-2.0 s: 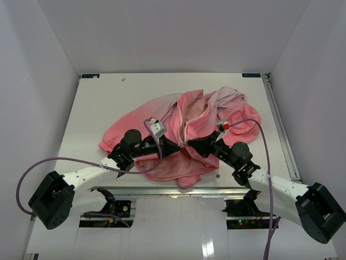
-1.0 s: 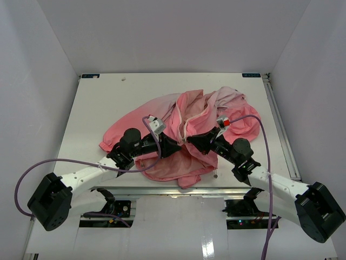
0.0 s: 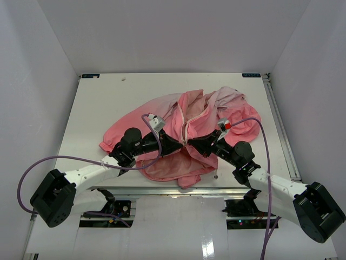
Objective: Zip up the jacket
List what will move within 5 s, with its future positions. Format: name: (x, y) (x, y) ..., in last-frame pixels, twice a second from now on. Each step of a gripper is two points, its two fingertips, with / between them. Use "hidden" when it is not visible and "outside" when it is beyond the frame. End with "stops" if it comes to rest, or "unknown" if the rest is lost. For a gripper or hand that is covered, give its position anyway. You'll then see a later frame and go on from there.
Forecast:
robot's left gripper: (182, 144)/(183, 145) (182, 146)/(182, 147) (177, 145)/(177, 145) (177, 148)/(177, 149) (177, 150)/(177, 150) (177, 150)/(177, 151) (179, 154)/(179, 155) (179, 155)/(179, 155) (181, 157)/(181, 158) (179, 150)/(181, 153) (179, 150)/(180, 151)
robot's right gripper: (188, 140)/(188, 140) (187, 138)/(187, 138) (185, 140)/(185, 139) (186, 141)/(191, 137) (185, 145)/(190, 140) (182, 148)/(186, 143) (183, 147)/(183, 147) (182, 147)/(182, 147) (181, 147)/(181, 147) (180, 144)/(180, 144) (180, 143)/(180, 143)

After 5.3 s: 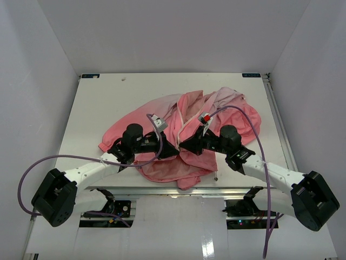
robot's right gripper: (179, 144)/(179, 144) (179, 146)/(179, 146) (178, 145)/(178, 145) (177, 144)/(178, 143) (179, 143)/(184, 139) (182, 136)/(189, 131) (181, 145)/(184, 141) (178, 156)/(183, 151) (177, 153)/(182, 149) stops

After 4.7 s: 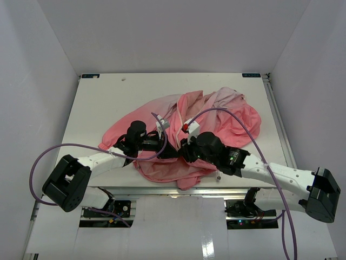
robot's right gripper: (178, 151)/(181, 149) (179, 149)/(179, 149) (179, 148)/(179, 148) (177, 146)/(177, 146) (174, 140)/(174, 140) (178, 147)/(181, 145) (178, 152)/(180, 150) (179, 152)/(179, 151) (180, 149)/(180, 149) (178, 145)/(178, 145) (176, 141)/(176, 141)

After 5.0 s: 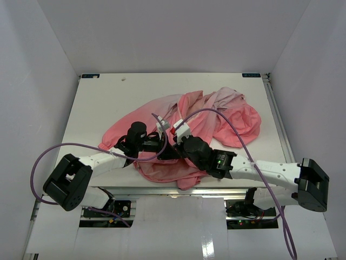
robot's right gripper: (176, 140)/(176, 140) (181, 141)/(184, 136) (185, 163)/(188, 152) (184, 162)/(185, 155) (182, 162)/(183, 157) (180, 160)/(181, 156) (180, 158)/(181, 155) (180, 155)/(181, 154) (181, 154)/(181, 154) (180, 150)/(180, 149) (179, 153)/(179, 151)

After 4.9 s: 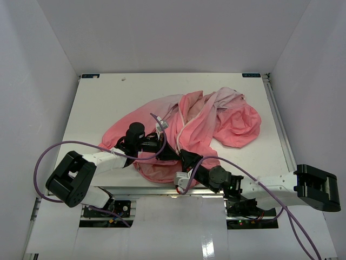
robot's left gripper: (180, 157)/(180, 158) (180, 157)/(180, 158) (180, 158)/(180, 158) (180, 156)/(180, 157) (179, 148)/(179, 149) (178, 146)/(178, 147) (180, 149)/(180, 149) (179, 149)/(180, 151) (161, 140)/(168, 142) (159, 147)/(166, 148) (166, 153)/(171, 154)
robot's right gripper: (179, 153)/(179, 150) (179, 155)/(180, 152) (179, 153)/(180, 152) (178, 149)/(178, 149) (177, 139)/(177, 139) (176, 138)/(176, 138) (180, 140)/(180, 140) (177, 139)/(177, 139) (172, 140)/(172, 140) (165, 143)/(165, 143) (165, 142)/(165, 142)

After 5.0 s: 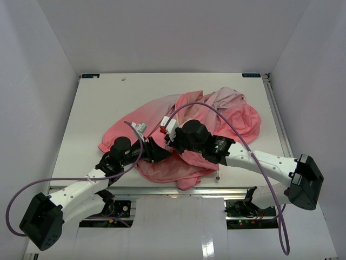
pink jacket: (183, 134) (183, 134) (183, 134) (183, 134) (182, 136) (180, 138) (178, 140) (176, 141) (176, 137) (173, 138) (172, 139)
robot's left gripper: (166, 152)/(171, 153) (170, 152)/(173, 153) (172, 151)/(172, 151) (171, 152)/(171, 152) (167, 155)/(167, 155) (164, 156)/(164, 156) (161, 157)/(161, 157) (152, 151)/(152, 151) (141, 145)/(141, 145) (129, 135)/(131, 135) (125, 129)/(136, 127)
robot's right gripper: (165, 142)/(165, 142) (166, 143)/(166, 143) (166, 141)/(166, 141) (166, 142)/(166, 142) (166, 143)/(166, 143) (173, 133)/(173, 133) (193, 110)/(193, 110) (212, 91)/(212, 91) (234, 79)/(234, 79) (253, 72)/(253, 72) (205, 92)/(207, 92)

